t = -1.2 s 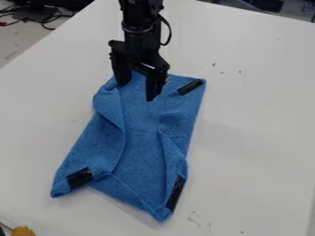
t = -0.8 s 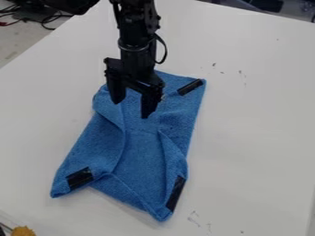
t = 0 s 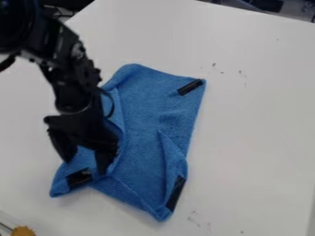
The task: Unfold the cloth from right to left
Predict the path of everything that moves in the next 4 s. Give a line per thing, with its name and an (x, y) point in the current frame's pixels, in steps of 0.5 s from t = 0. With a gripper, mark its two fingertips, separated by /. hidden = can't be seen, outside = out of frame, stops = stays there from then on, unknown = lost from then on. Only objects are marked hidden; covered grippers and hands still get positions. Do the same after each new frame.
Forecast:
blue cloth: (137, 139) (136, 140) (135, 140) (129, 144) (121, 143) (112, 141) (101, 145) (89, 149) (86, 150)
black robot gripper: (68, 162)/(102, 173) (65, 173)/(97, 182) (74, 174)/(88, 178) (76, 152)/(82, 154) (55, 140)/(60, 141) (32, 137)/(38, 138) (17, 144)/(31, 147) (3, 151)/(23, 156) (0, 154)/(7, 159)

